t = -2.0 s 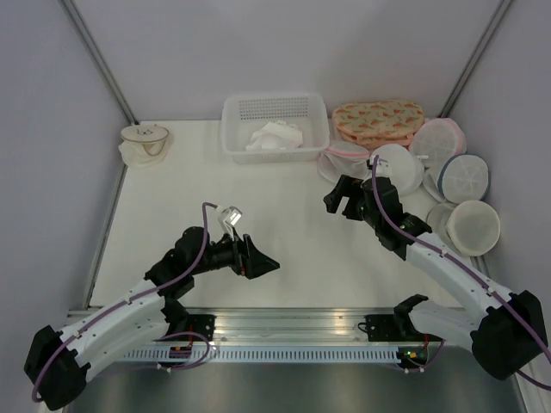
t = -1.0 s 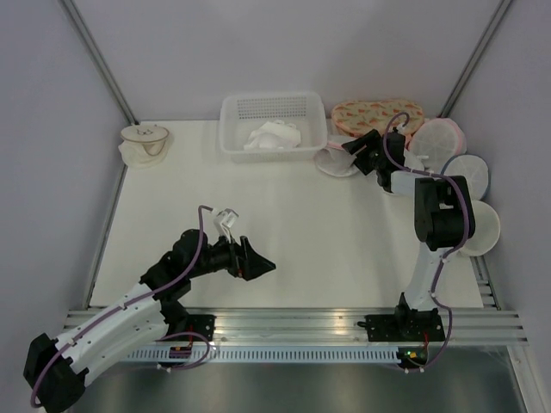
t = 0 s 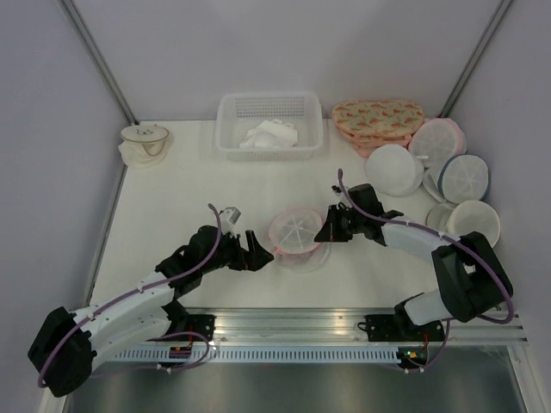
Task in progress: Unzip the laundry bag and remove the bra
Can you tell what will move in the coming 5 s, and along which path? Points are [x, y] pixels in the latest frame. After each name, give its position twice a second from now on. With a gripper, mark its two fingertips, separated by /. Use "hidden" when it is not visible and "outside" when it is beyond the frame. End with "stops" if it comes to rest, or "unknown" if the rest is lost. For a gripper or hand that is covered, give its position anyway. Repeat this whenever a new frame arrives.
white mesh laundry bag with pink zipper: [299, 239] [292, 250] [295, 250] [286, 251] [279, 248] [276, 245] [275, 243] stops
robot's left gripper: [251, 253]/[272, 256] [254, 242]/[274, 244] [275, 244]/[275, 244] [261, 249]/[261, 249] [257, 247]/[257, 247] [257, 245]/[257, 245] [257, 246]/[257, 246] [255, 248]/[255, 248] stops
robot's right gripper: [317, 239]/[317, 239] [308, 250]/[308, 250] [315, 245]/[319, 244] [306, 233]/[324, 226] [278, 279]/[291, 272] [270, 271]/[277, 267] [274, 266]/[277, 265] [283, 262]/[283, 262] [271, 273]/[278, 270] [270, 276]/[277, 273] [271, 272]/[271, 271]

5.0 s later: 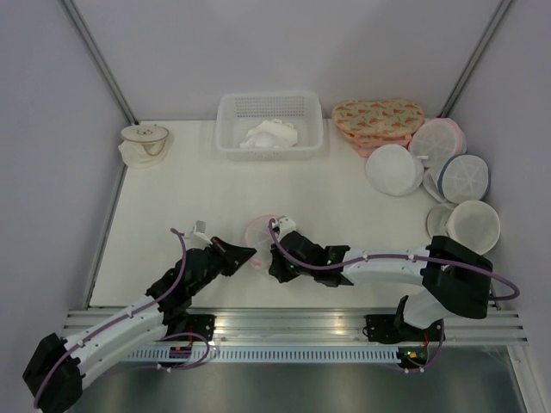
white mesh laundry bag with pink zipper: [271, 244] [269, 244] [271, 243] [276, 239] [298, 242] [295, 244] [292, 244] [290, 244] [286, 240] [282, 231] [288, 239]
robot's left gripper: [254, 250]/[254, 250] [255, 255]/[255, 255] [251, 253]/[251, 253] [249, 241]/[249, 241] [255, 220]/[269, 215] [260, 248]/[272, 243] [268, 255]/[277, 250] [271, 250]/[271, 250] [270, 242]/[270, 242] [257, 224]/[275, 218] [251, 247]/[267, 240]
robot's right gripper: [270, 271]/[270, 271] [285, 262]/[285, 262] [304, 259]/[304, 259] [305, 261]/[305, 261] [301, 277]/[301, 277] [291, 276]/[291, 276] [279, 272]/[279, 272] [292, 271]/[292, 271] [319, 257]/[319, 257] [305, 261]/[305, 261] [278, 274]/[278, 274]

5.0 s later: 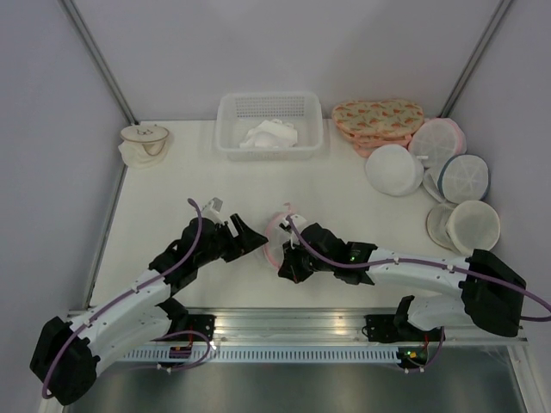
white mesh laundry bag with pink zipper: [288, 239] [282, 242] [276, 240] [282, 233] [289, 232] [290, 238] [286, 240] [284, 239] [286, 237] [288, 236] [292, 235]
robot's left gripper: [250, 247]/[266, 239] [269, 250]/[269, 250] [266, 244]/[266, 244] [274, 215]/[274, 215] [254, 224]/[270, 220] [261, 242]/[274, 239] [271, 239]/[271, 239] [272, 232]/[272, 232] [272, 233]/[272, 233] [239, 233]/[258, 228] [261, 239]/[268, 237]
robot's right gripper: [279, 273]/[279, 273] [274, 273]/[274, 273] [301, 273]/[301, 273] [306, 259]/[306, 259] [293, 264]/[293, 264] [276, 269]/[276, 269] [275, 271]/[275, 271] [302, 271]/[302, 271] [317, 247]/[317, 247] [327, 243]/[327, 243] [324, 246]/[324, 246]

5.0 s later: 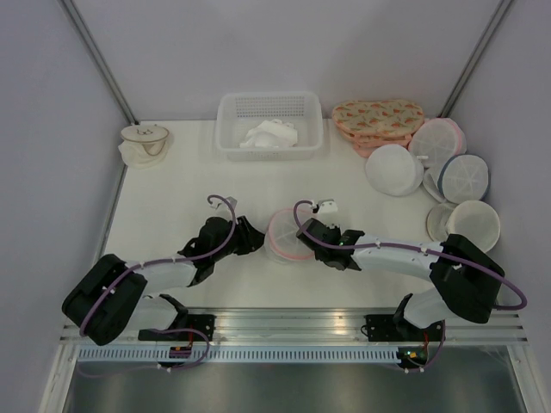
robot's left gripper: [261, 239]/[268, 237] [274, 235]/[274, 235] [271, 229]/[271, 229] [269, 230]/[269, 230] [267, 232]/[267, 232] [263, 244]/[263, 244] [263, 245]/[263, 245] [263, 244]/[263, 244] [265, 252]/[265, 252] [268, 263]/[268, 263] [270, 261]/[270, 261]
robot's right gripper: [324, 246]/[324, 246] [320, 248]/[322, 248] [303, 232]/[331, 228] [287, 238]/[314, 232] [322, 233]/[352, 231] [315, 232]/[345, 227] [297, 258]/[323, 247] [303, 240]/[331, 232] [339, 196]/[368, 196] [315, 198]/[340, 197] [292, 222]/[302, 220]

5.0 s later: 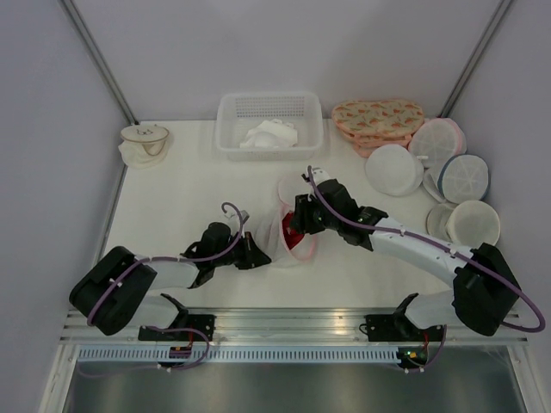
red bra: [288, 233] [288, 230] [291, 229] [291, 230] [290, 232] [295, 231] [308, 221] [318, 181] [304, 148] [286, 117] [289, 128]
robot's right gripper: [290, 224]/[300, 221] [298, 228]/[309, 226] [299, 220]/[309, 217] [295, 225]/[305, 222] [293, 236]/[298, 234] [288, 229]/[288, 229] [312, 203]/[312, 203] [328, 162]/[328, 162] [307, 116]/[307, 116] [292, 86]/[316, 90] [322, 116]/[351, 121]

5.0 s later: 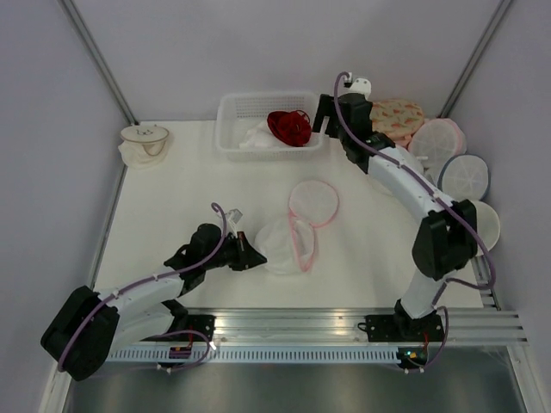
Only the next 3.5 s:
white mesh laundry bag with pink zipper: [296, 229] [297, 228] [298, 225] [297, 223] [314, 222] [289, 242] [265, 271] [253, 278]
robot's left gripper: [266, 259]/[266, 259] [269, 256]/[269, 256] [270, 252]/[270, 252] [270, 251]/[270, 251] [264, 244]/[276, 244] [246, 238]/[263, 235] [228, 239]/[247, 231] [227, 239]/[246, 231]
robot's right gripper: [319, 118]/[347, 122] [339, 204]/[363, 209] [324, 208]/[340, 214] [329, 208]/[329, 208] [354, 196]/[354, 196] [309, 242]/[309, 242] [283, 273]/[283, 273] [273, 303]/[284, 275]

